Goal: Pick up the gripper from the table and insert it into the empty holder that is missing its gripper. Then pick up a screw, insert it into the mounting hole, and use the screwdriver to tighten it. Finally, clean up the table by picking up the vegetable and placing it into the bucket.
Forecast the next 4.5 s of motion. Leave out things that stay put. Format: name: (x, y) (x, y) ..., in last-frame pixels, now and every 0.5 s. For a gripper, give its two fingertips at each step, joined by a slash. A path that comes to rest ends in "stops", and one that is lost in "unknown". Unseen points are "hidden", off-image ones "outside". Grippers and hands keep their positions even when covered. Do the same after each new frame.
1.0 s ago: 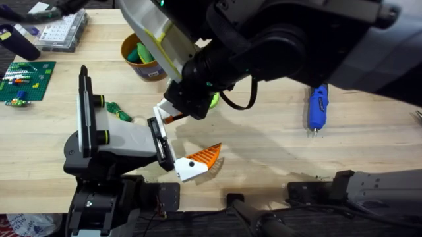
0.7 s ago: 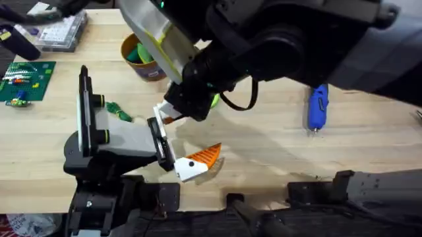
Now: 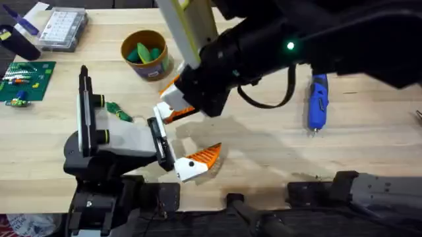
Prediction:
right gripper: (160, 93)/(167, 92) (166, 92)/(173, 90) (164, 101)/(170, 99) (163, 102)/(169, 100) (162, 103)/(169, 101) (162, 103)/(168, 102) (161, 106)/(168, 104) (159, 113)/(166, 110) (154, 121)/(161, 117) (151, 124)/(159, 120)

